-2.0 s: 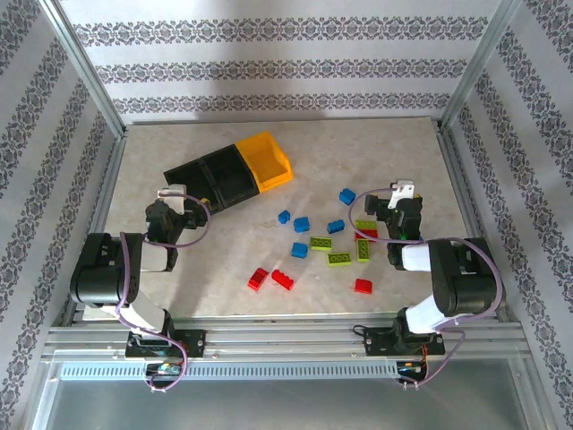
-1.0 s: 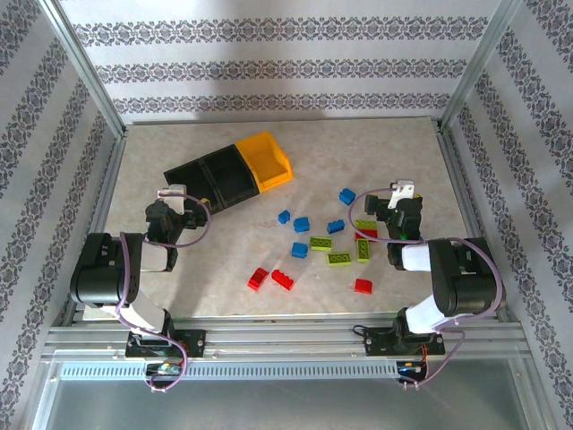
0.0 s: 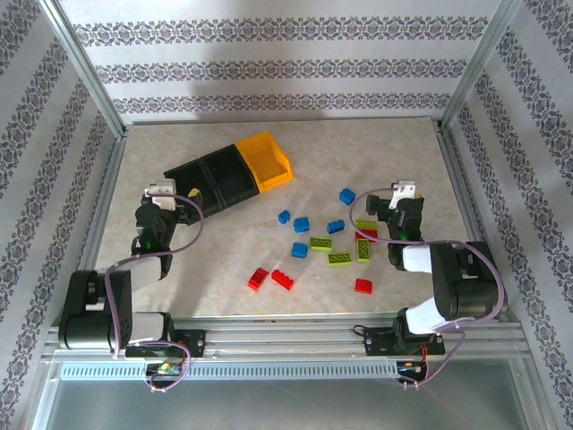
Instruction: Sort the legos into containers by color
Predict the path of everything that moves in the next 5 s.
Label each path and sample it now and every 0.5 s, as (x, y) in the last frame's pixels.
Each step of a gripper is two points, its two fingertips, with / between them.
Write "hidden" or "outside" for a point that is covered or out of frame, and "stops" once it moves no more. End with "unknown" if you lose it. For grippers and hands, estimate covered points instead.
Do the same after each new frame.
joined black and yellow bins: (230, 176) (230, 176) (230, 176) (232, 176) (241, 178) (263, 179) (275, 178) stops
robot's left gripper: (162, 190)/(194, 191) (161, 184)/(191, 177) (188, 182)/(217, 174) (206, 188)/(223, 185) (219, 190)/(229, 190) (242, 196)/(252, 195) (253, 195)/(265, 194) (249, 186)/(270, 185) (234, 183)/(265, 180) (224, 188)/(255, 186) (221, 189)/(252, 187)
robot's right gripper: (377, 192)/(408, 195) (394, 184)/(427, 193) (399, 194)/(430, 208) (395, 204)/(426, 220) (385, 210)/(416, 224) (377, 215)/(407, 228) (384, 218)/(414, 234) (411, 238)/(437, 261) (405, 243)/(428, 266) (404, 237)/(422, 255) (405, 239)/(412, 247)

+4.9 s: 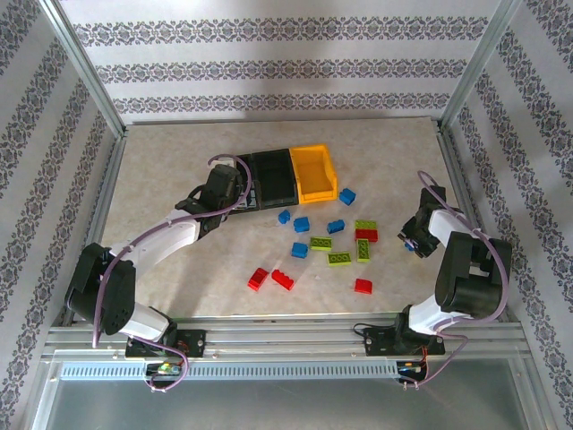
blue lego brick: (410, 245) hidden hidden hidden hidden hidden (318, 180) stops
robot's left gripper: (221, 189)/(252, 187) (221, 193)/(252, 191) (221, 200)/(251, 197) (217, 209)/(247, 205) (217, 211)/(247, 207) (222, 213)/(251, 210) (225, 217)/(255, 215) stops
robot's right gripper: (406, 241)/(415, 250) (385, 216)/(392, 222) (330, 168)/(339, 170) (312, 169)/(321, 170) (311, 175)/(324, 176) (312, 175)/(327, 176) (341, 186)/(358, 189) (352, 203)/(370, 207) (345, 196)/(363, 199) (347, 184)/(364, 188) (347, 183)/(362, 187)

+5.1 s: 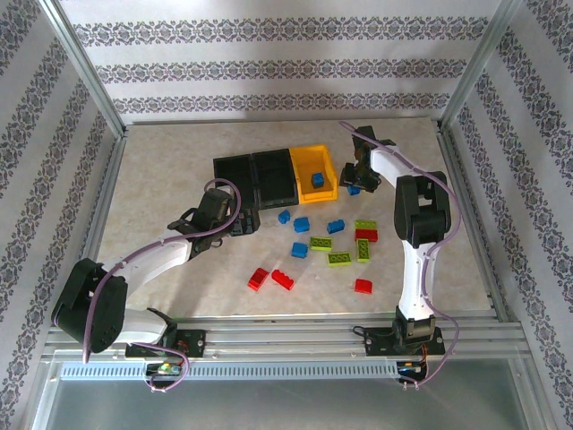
blue lego brick: (354, 188) (356, 191) hidden (311, 177) (309, 178) stops
robot's left gripper: (225, 222)/(254, 218) (224, 221)/(253, 218) (224, 221)/(253, 218) (223, 223)/(252, 219) (222, 228)/(251, 224) (232, 246)/(261, 250) (235, 273)/(260, 283) (241, 275)/(262, 285) (246, 274)/(262, 283) (245, 273)/(256, 278) (239, 251)/(249, 253)
robot's right gripper: (346, 186)/(362, 189) (352, 189)/(360, 191) (332, 170)/(341, 171) (308, 173)/(318, 173) (303, 171)/(317, 171) (309, 164)/(330, 166) (325, 179)/(357, 183) (344, 186)/(377, 194) (347, 185)/(380, 194) (347, 183)/(380, 193) (348, 190)/(380, 200)

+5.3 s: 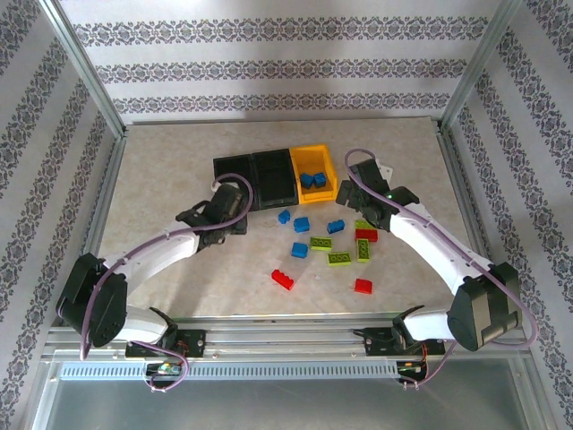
green lego brick: (363, 250) (363, 250) (363, 250) (363, 250) (363, 250) (363, 250) (363, 250) (358, 249) (347, 242) (321, 218) (295, 193)
robot's left gripper: (231, 218)/(240, 218) (228, 182)/(237, 182) (233, 182)/(243, 182) (231, 182)/(245, 182) (224, 179)/(250, 177) (217, 194)/(248, 191) (221, 210)/(252, 209) (223, 218)/(253, 217) (224, 217)/(254, 214) (224, 217)/(254, 214) (221, 221)/(251, 219)
robot's right gripper: (348, 193)/(380, 203) (352, 197)/(384, 209) (370, 207)/(399, 223) (368, 227)/(396, 242) (361, 237)/(386, 249) (354, 248)/(375, 256) (352, 247)/(369, 254) (353, 248)/(364, 252) (347, 241)/(356, 244) (330, 215)/(339, 217) (292, 185)/(302, 185)

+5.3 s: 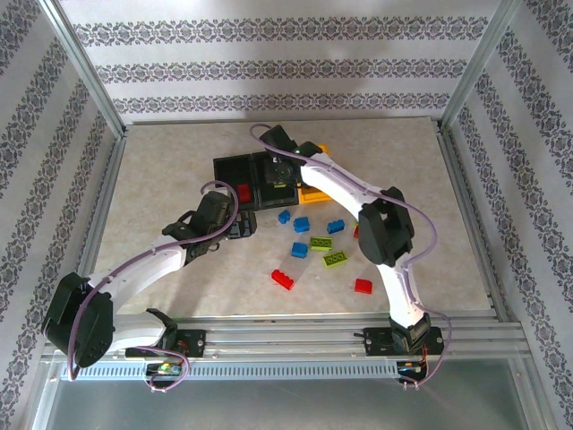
green lego brick: (279, 178) (277, 182) (274, 186) stops
robot's left gripper: (220, 223)/(250, 220) (219, 225)/(250, 222) (220, 225)/(250, 222) (232, 230)/(261, 233) (266, 252)/(289, 271) (274, 267)/(293, 291) (274, 269)/(292, 292) (274, 270)/(289, 287) (272, 264)/(288, 279) (242, 220)/(262, 226) (225, 181)/(246, 185)
robot's right gripper: (274, 176)/(283, 175) (268, 182)/(278, 181) (267, 183)/(281, 181) (267, 176)/(284, 173) (282, 176)/(309, 172) (305, 180)/(338, 180) (316, 178)/(350, 182) (318, 178)/(351, 183) (322, 179)/(356, 185) (328, 187)/(361, 194) (334, 197)/(367, 206)

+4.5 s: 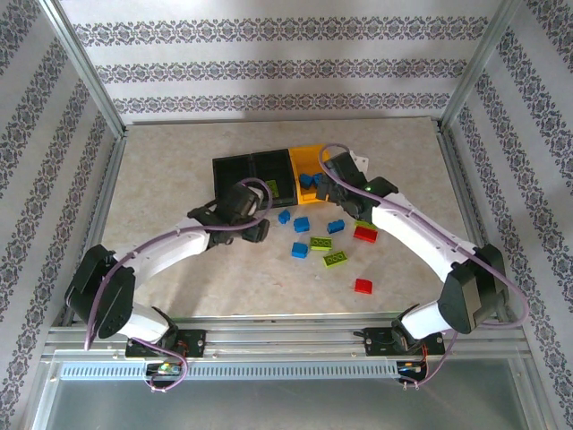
red lego brick: hidden hidden (236, 185) (233, 182) (232, 178) stops
green lego brick: (335, 260) (335, 260) (335, 260) (335, 260) (335, 260) (335, 260) (335, 263) (336, 266) (335, 265) (327, 253) (302, 213)
robot's left gripper: (242, 221)/(263, 227) (225, 181)/(246, 185) (223, 177)/(244, 180) (223, 172)/(244, 175) (212, 166)/(243, 166) (200, 183)/(231, 180) (197, 192)/(229, 188) (197, 194)/(228, 190) (197, 195)/(228, 191) (194, 193)/(225, 189) (192, 196)/(224, 192)
robot's right gripper: (328, 187)/(361, 193) (334, 197)/(367, 206) (336, 198)/(369, 208) (337, 201)/(369, 210) (344, 213)/(376, 224) (332, 237)/(363, 247) (319, 248)/(348, 257) (320, 254)/(347, 263) (328, 261)/(341, 266) (325, 252)/(332, 254) (288, 200)/(294, 200)

